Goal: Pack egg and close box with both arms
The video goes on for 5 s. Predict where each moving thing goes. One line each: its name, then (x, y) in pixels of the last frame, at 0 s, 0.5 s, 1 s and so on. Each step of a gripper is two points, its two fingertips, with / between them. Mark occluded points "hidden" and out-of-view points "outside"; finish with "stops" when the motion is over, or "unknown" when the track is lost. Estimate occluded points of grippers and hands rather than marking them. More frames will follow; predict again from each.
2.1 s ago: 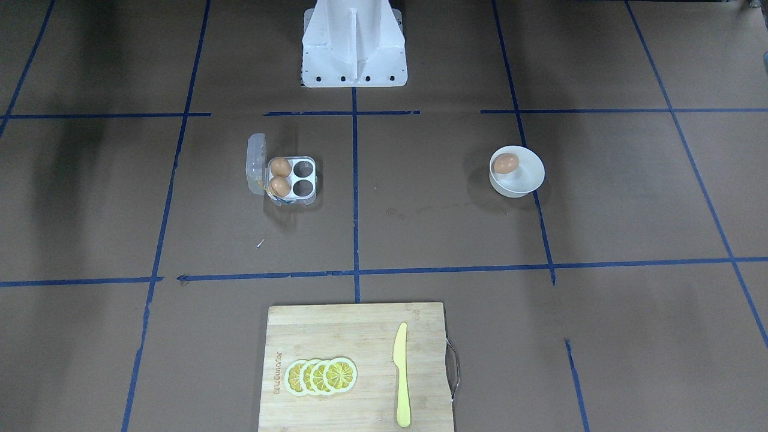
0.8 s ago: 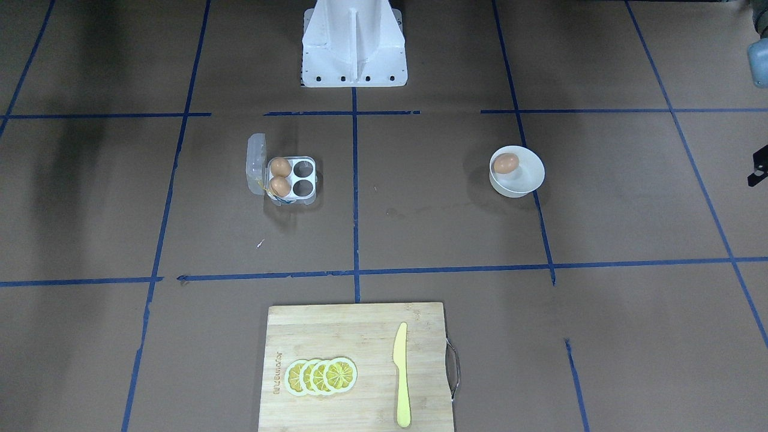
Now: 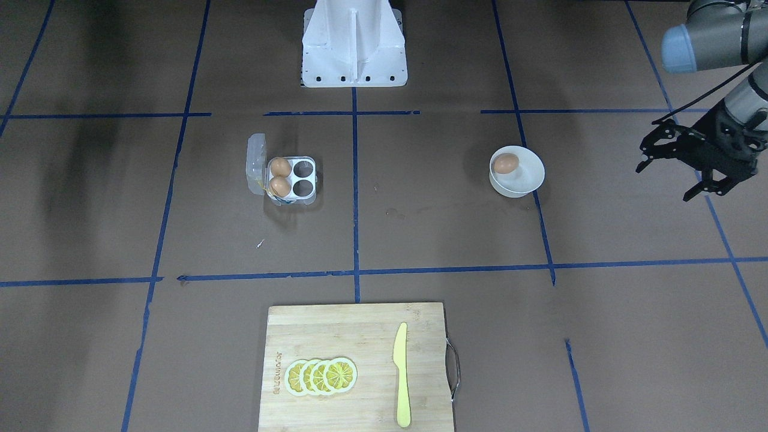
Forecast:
robot's left gripper: (683, 198)/(639, 171) (597, 193)/(563, 162) (542, 186)/(516, 159) (533, 184)/(511, 160) (528, 182)/(507, 159) (524, 180)/(504, 157) (520, 178)/(502, 157) stops
robot's right gripper: outside (7, 242)/outside stops

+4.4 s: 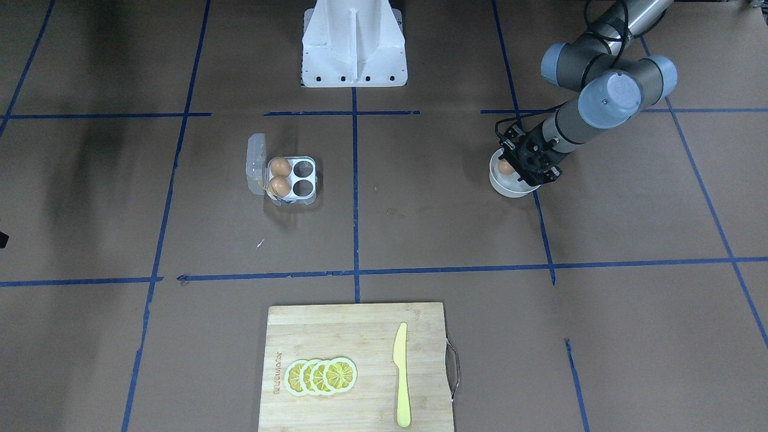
brown egg: (506, 166) (508, 163) (509, 160) (504, 161) (477, 170) (444, 174) (394, 168) (344, 161) (315, 164) (300, 166) (298, 163)
robot's left gripper: (519, 178)/(501, 158) (518, 177)/(503, 159) (518, 173)/(505, 159) (518, 168)/(504, 153) (496, 180)/(481, 163) (445, 187)/(431, 168) (385, 183)/(374, 164) (346, 171)/(332, 154) (314, 180)/(300, 163) (305, 175)/(292, 159) (302, 175)/(291, 159)

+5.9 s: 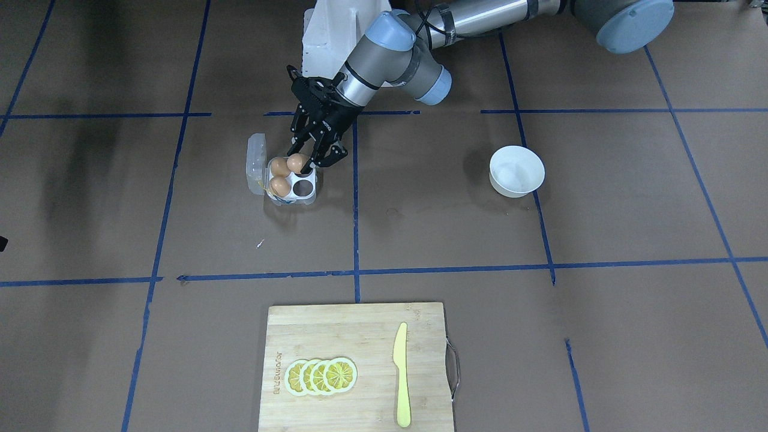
robot's left gripper: (302, 173)/(290, 158) (308, 175)/(286, 146) (310, 173)/(286, 144) (347, 184)/(313, 155) (457, 227)/(411, 199) (594, 238)/(542, 219) (696, 231)/(644, 222) (718, 222)/(668, 216) (723, 214)/(673, 209) (725, 207)/(675, 201) (742, 199)/(692, 191)
robot's right gripper: (6, 246)/outside (6, 246)/outside (11, 246)/outside (64, 242)/(17, 243) (130, 231)/(86, 232) (189, 210)/(147, 210) (205, 191)/(183, 192) (216, 169)/(216, 169) (263, 159)/(263, 159) (276, 157)/(276, 157) (215, 183)/(214, 183)

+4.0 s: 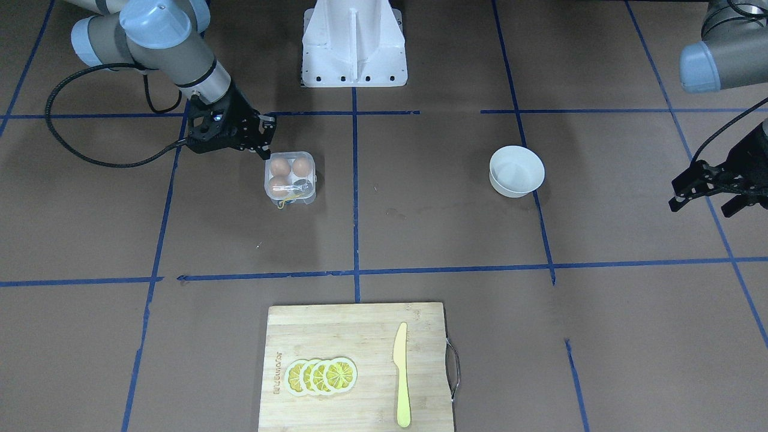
robot's left gripper: (723, 214)/(673, 209) (725, 207)/(675, 201) (743, 199)/(693, 191) outside/(737, 179) outside outside outside stops
robot's right gripper: (264, 158)/(264, 158) (276, 157)/(276, 157) (212, 184)/(212, 184) (126, 203)/(91, 203) (2, 205)/outside outside outside stops

